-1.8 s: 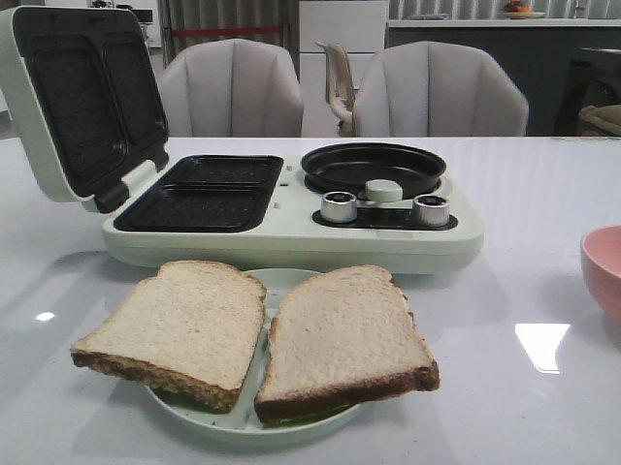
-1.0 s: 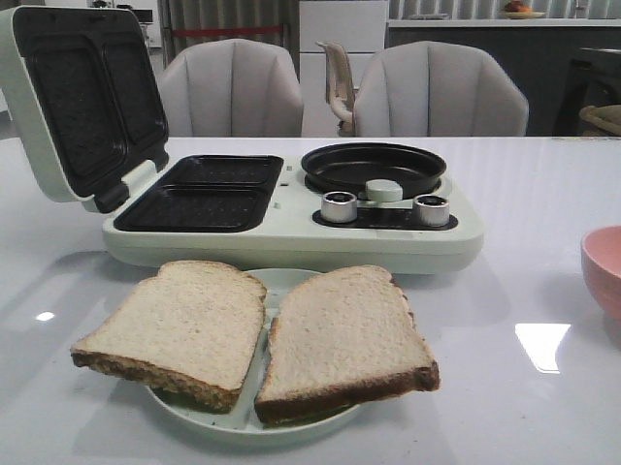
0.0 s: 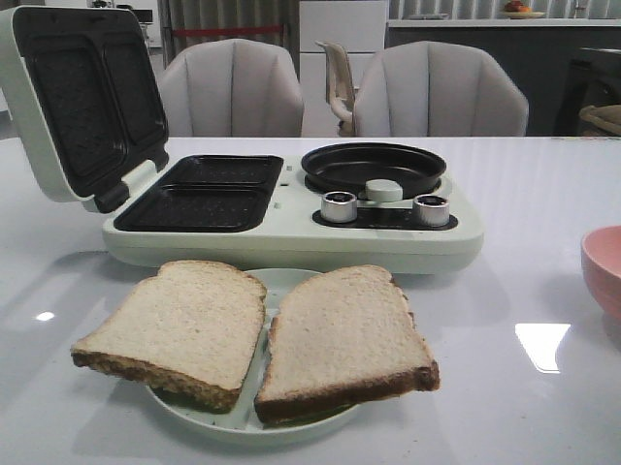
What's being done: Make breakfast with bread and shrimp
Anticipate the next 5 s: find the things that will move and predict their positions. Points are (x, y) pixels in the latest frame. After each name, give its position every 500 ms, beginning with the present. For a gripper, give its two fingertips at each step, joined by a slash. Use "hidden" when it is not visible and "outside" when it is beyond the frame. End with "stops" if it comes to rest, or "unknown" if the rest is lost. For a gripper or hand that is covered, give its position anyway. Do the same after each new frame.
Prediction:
bread slice with speckled crust: (175, 332) (175, 332) (175, 332) (175, 332) (175, 332) (178, 333) (184, 310) (196, 191) (214, 98) (231, 105) (232, 132)
robot's left gripper: outside outside outside outside (30, 271)/(12, 380) (133, 279)/(117, 370) (125, 306)/(118, 344) (77, 102)/(81, 129) (130, 36)/(136, 57) (166, 61)/(172, 77) (175, 81)/(181, 100)

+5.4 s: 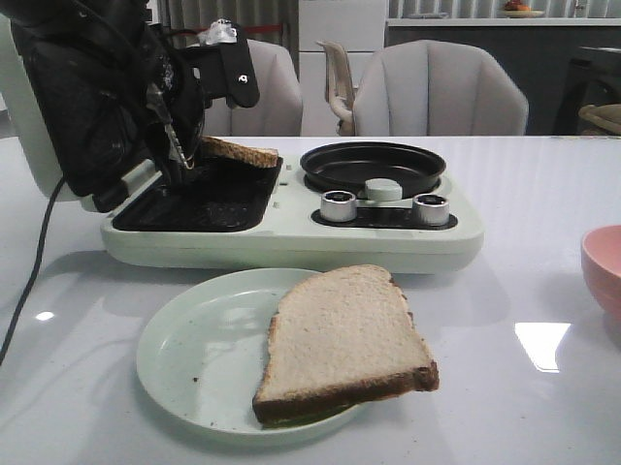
bread slice with speckled crust: (231, 152) (228, 149) (224, 153) (224, 167) stops
bread slice with dark brown crust: (344, 343) (344, 343) (344, 343) (344, 343) (344, 343) (344, 343) (345, 344) (347, 346) (339, 287) (299, 161) (192, 150)
robot's left gripper: (169, 87)/(182, 127) (146, 78)/(165, 118) (119, 30)/(141, 80) (66, 72)/(109, 111) outside outside stops
robot's right gripper: outside outside outside outside outside (609, 183)/outside (399, 336)/(458, 365) (365, 335)/(401, 351) (375, 270)/(405, 283) (321, 107)/(347, 125) (213, 130)/(236, 144)

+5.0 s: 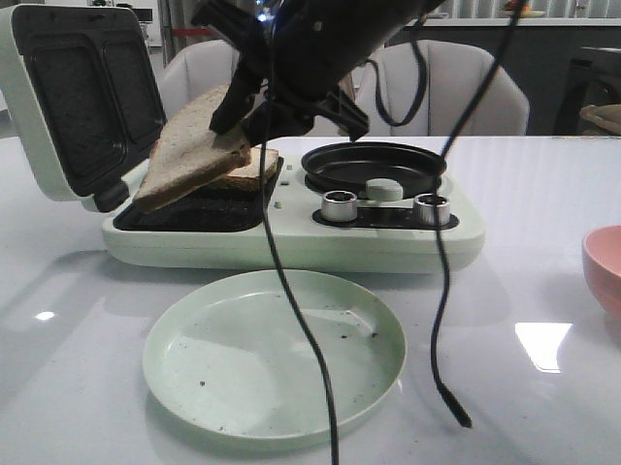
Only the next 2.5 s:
bread slice with dark brown crust: (192, 150) (188, 172) (185, 189) stops
robot's right gripper: (215, 130)/(237, 144) (206, 159)/(251, 185) (313, 39)/(368, 54) outside outside outside

